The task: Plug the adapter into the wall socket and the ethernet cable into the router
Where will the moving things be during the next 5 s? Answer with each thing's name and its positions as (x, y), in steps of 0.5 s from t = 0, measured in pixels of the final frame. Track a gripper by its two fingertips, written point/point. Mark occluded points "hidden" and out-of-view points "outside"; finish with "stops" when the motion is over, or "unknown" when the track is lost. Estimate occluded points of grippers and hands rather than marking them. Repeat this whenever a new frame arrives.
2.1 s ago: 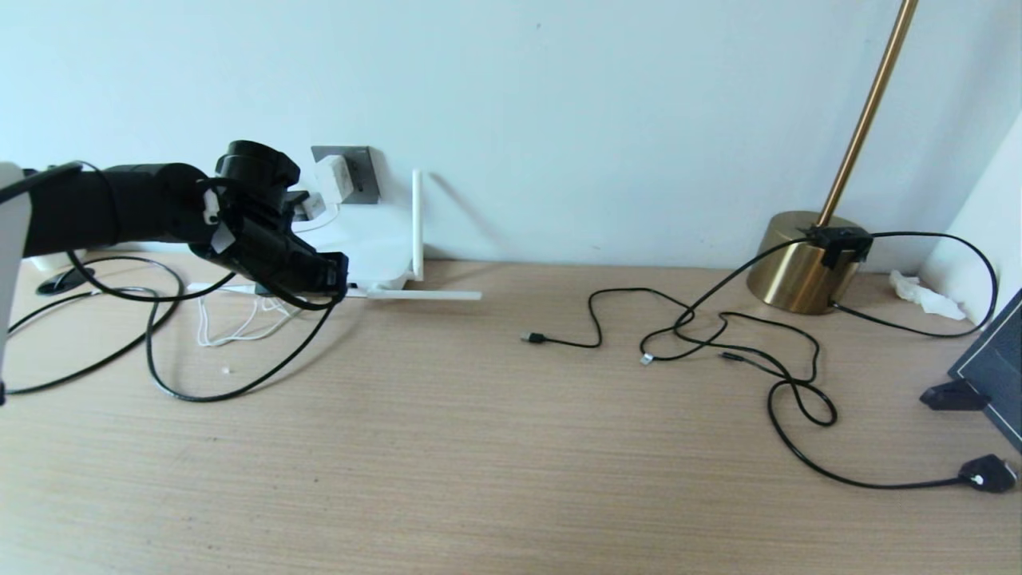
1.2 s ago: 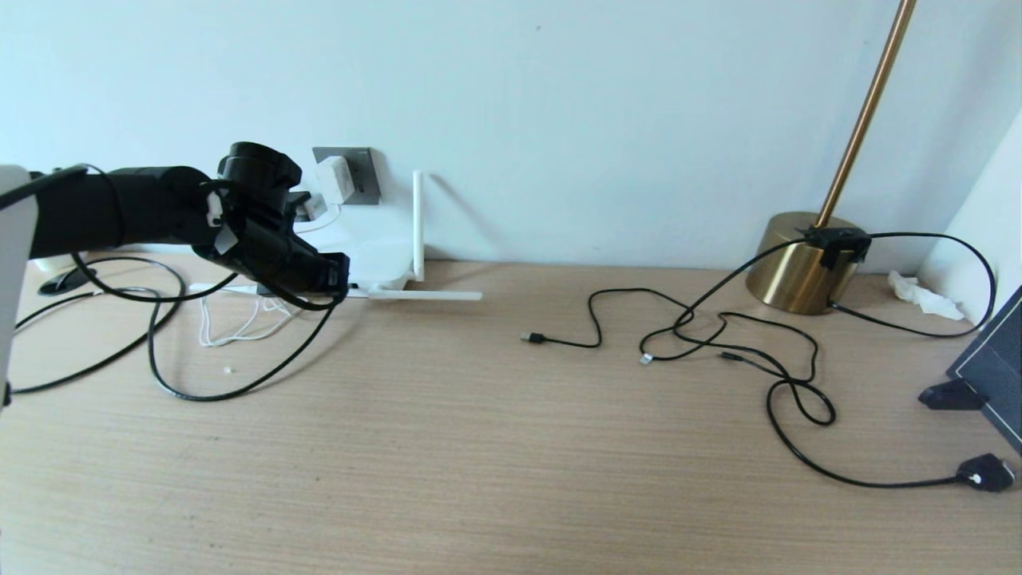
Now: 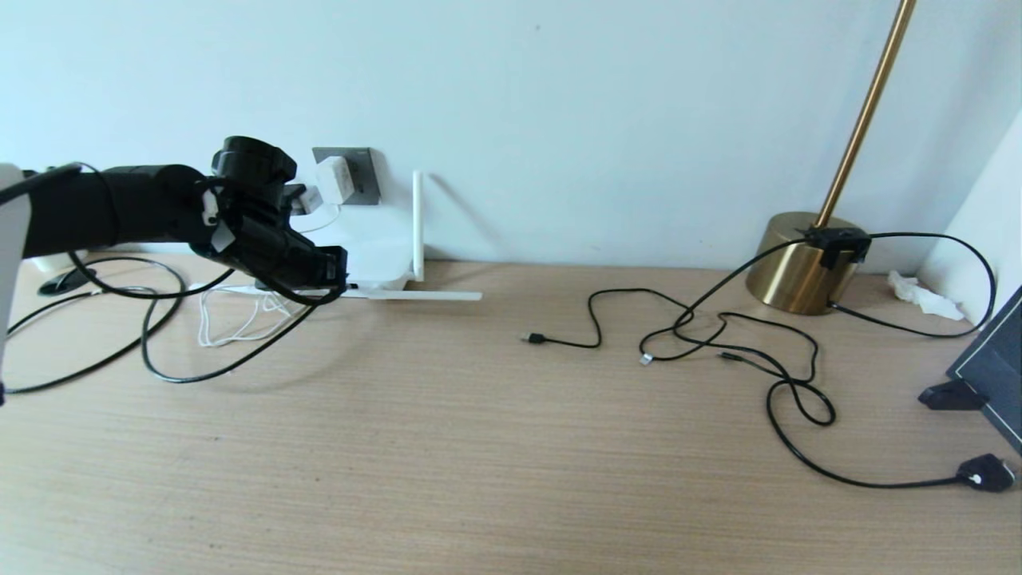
robot's left gripper: (335, 283)/(337, 283) (334, 287)/(336, 287) (334, 290)/(336, 290) (333, 284)/(335, 284) (332, 279)/(334, 279) (331, 279)/(333, 278) (322, 305)/(324, 305) (312, 304)/(317, 306) (325, 283)/(367, 310) (308, 290)/(359, 309) (318, 307)/(367, 316)

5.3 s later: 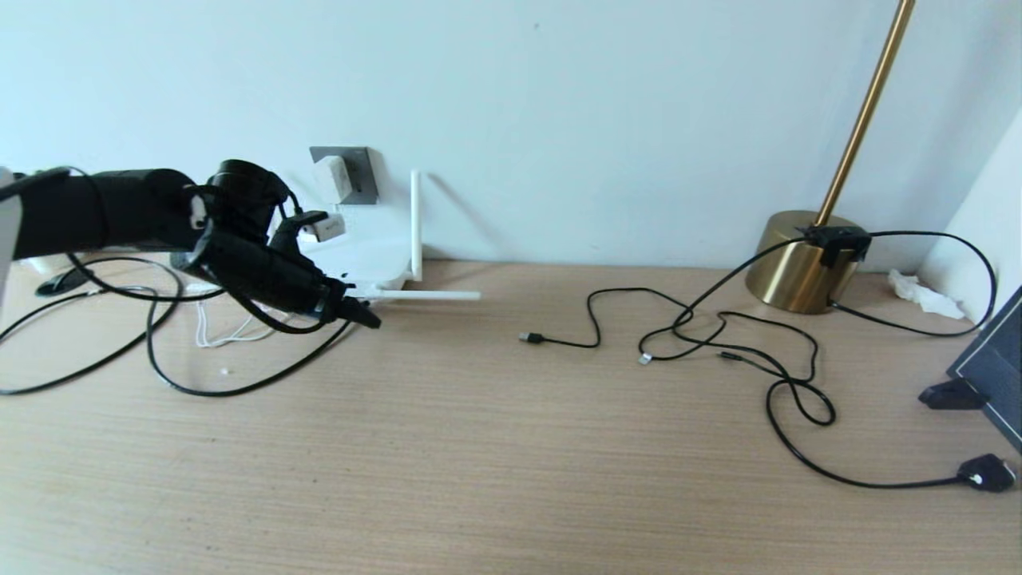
black ethernet cable: (153, 340) (153, 339) (153, 337) (159, 375) (195, 460) (214, 501) (258, 503) (251, 466) (237, 423) (224, 384) (235, 392)
robot's left gripper: (323, 308)/(374, 321) (342, 313)/(368, 320) (353, 330)/(355, 331) (352, 348)/(353, 348) (337, 505)/(337, 505) (452, 468)/(454, 468) (520, 473)/(522, 473) (536, 405)/(539, 406) (523, 343)/(526, 344) (534, 296)/(537, 297) (540, 335)/(542, 337)
robot's right gripper: outside outside outside outside (1020, 461)/(1020, 462) (815, 291)/(808, 336) (666, 214)/(683, 319) (606, 232)/(640, 358) (566, 204)/(604, 340) (551, 223)/(592, 351) (551, 255)/(597, 371)

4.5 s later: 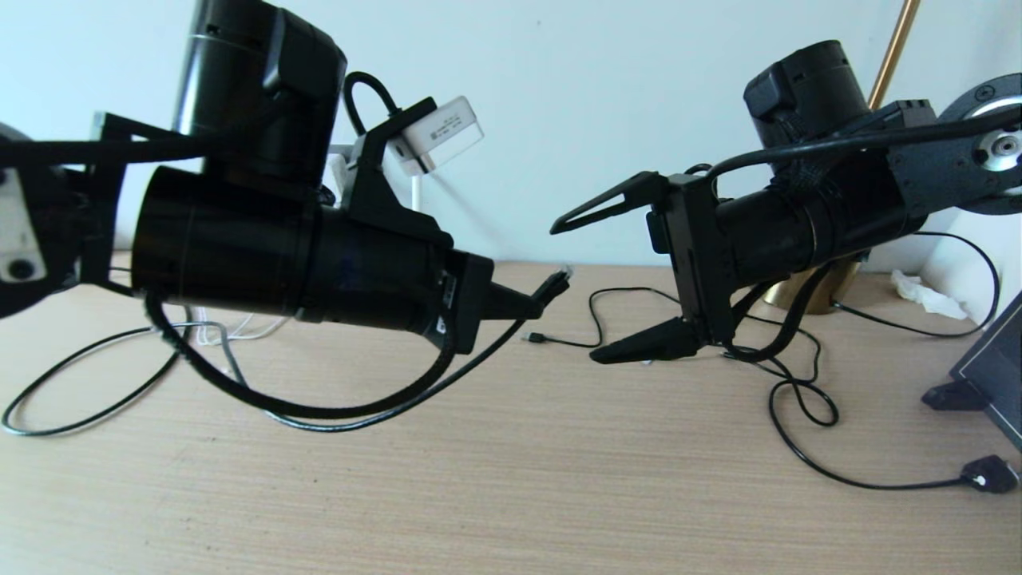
black ethernet cable: (224, 383) (234, 391) (244, 406) (244, 405) (244, 407) (245, 407) (251, 409) (287, 370) (319, 335) (316, 329) (314, 323)
robot's left gripper: (533, 296)/(536, 297) (542, 330)/(544, 332) (530, 349)/(533, 351) (539, 347)/(541, 349) (540, 350)/(543, 353) (540, 352)/(543, 354) (524, 332)/(555, 365) (469, 298)/(524, 374) (385, 170)/(449, 284) (427, 52)/(491, 221) (405, 106)/(486, 288)
robot's right gripper: (551, 222)/(592, 351) (550, 250)/(595, 368) (540, 292)/(597, 405) (537, 313)/(581, 396) (557, 354)/(560, 360) (557, 356)/(560, 362) (557, 356)/(560, 362) (564, 325)/(567, 332) (537, 225)/(539, 233) (532, 214)/(533, 222) (534, 195)/(535, 204)

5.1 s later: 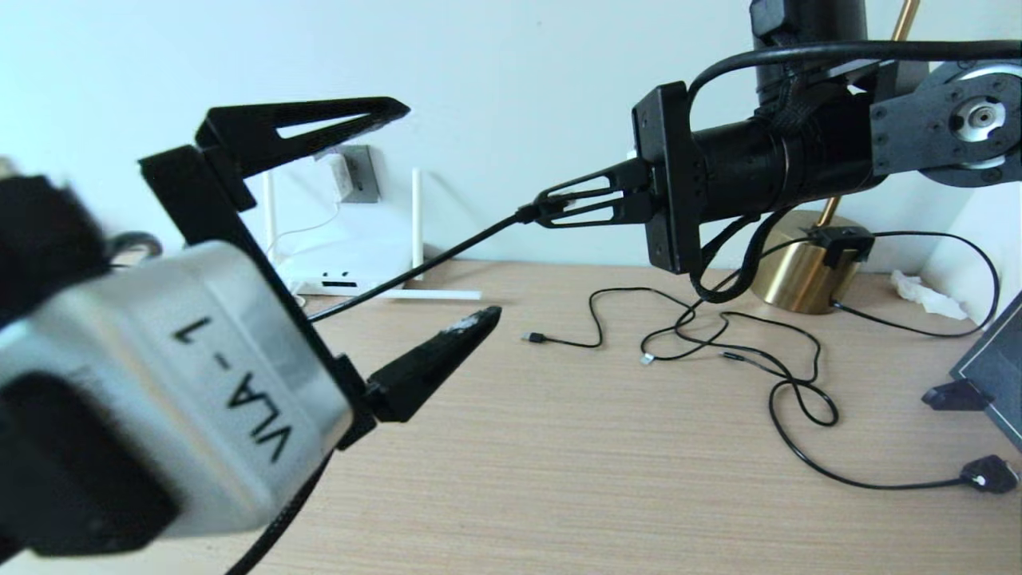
black ethernet cable: (313, 321) (325, 312) (327, 322) (332, 333) (341, 338) (350, 342) (351, 347) (351, 352) stops
robot's left gripper: (394, 103)/(485, 292) (451, 119)/(535, 297) (460, 137)/(536, 300) (498, 126)/(568, 283) (521, 172)/(580, 326) (524, 174)/(587, 339) (532, 176)/(595, 348) (533, 189)/(594, 358) (535, 189)/(597, 362) (549, 237)/(583, 332) (567, 284)/(569, 290)
robot's right gripper: (534, 199)/(536, 207) (539, 197)/(540, 207) (526, 218)/(528, 228) (568, 244)/(569, 253) (595, 225)/(596, 236) (591, 234)/(592, 245) (592, 247)/(594, 258) (587, 253)/(588, 264) (584, 257)/(585, 267) (582, 258)/(584, 269) (573, 267)/(575, 279)

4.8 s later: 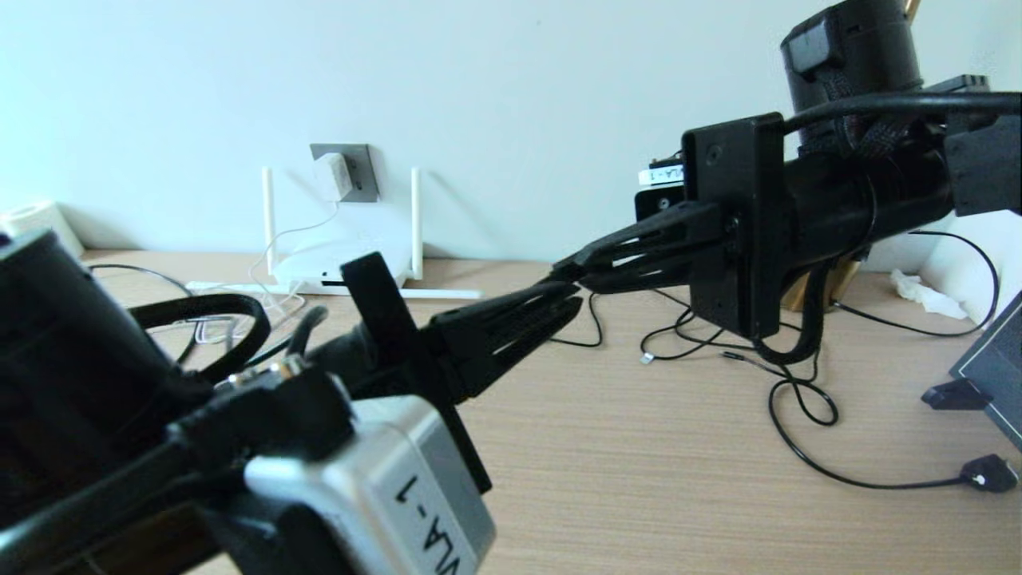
black ethernet cable: (351, 356) (348, 359) (345, 361) (343, 364) (345, 364) (344, 364) (342, 364) (332, 363) (264, 370) (180, 396) (161, 418)
robot's left gripper: (567, 281)/(569, 286) (566, 287)/(567, 292) (543, 241)/(574, 320) (527, 198)/(583, 340) (523, 200)/(583, 355) (550, 280)/(553, 287) (548, 281)/(553, 291) (545, 284)/(550, 294) (477, 246)/(483, 254) (338, 294)/(345, 296) (282, 376)/(288, 376)
robot's right gripper: (577, 262)/(579, 273) (571, 271)/(573, 282) (571, 272)/(573, 284) (568, 280)/(570, 291) (571, 282)/(573, 293) (572, 281)/(574, 293) (572, 281)/(574, 293) (562, 234)/(581, 335) (573, 281)/(609, 370) (833, 405)/(834, 406) outside

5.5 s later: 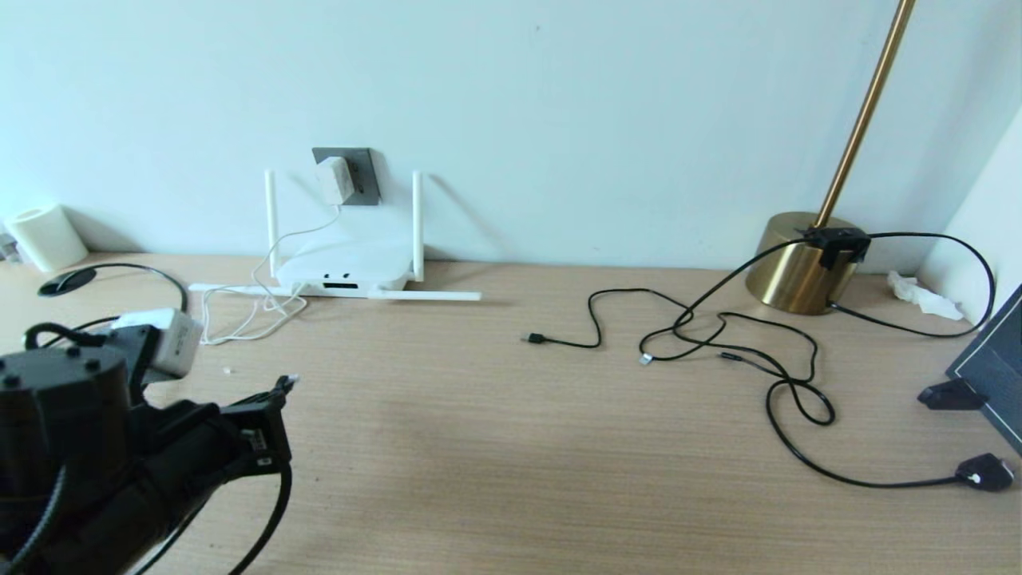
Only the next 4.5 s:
black ethernet cable: (144, 439) (141, 420) (121, 383) (128, 364) (128, 360) (128, 359) (128, 357) (128, 352) stops
robot's left gripper: (257, 390)/(263, 390) (263, 352)/(269, 352) (279, 323)/(284, 323) (297, 309)/(301, 309) (295, 299)/(299, 298) (297, 303)/(301, 302) (299, 299)/(303, 299) (301, 295)/(305, 295) stops

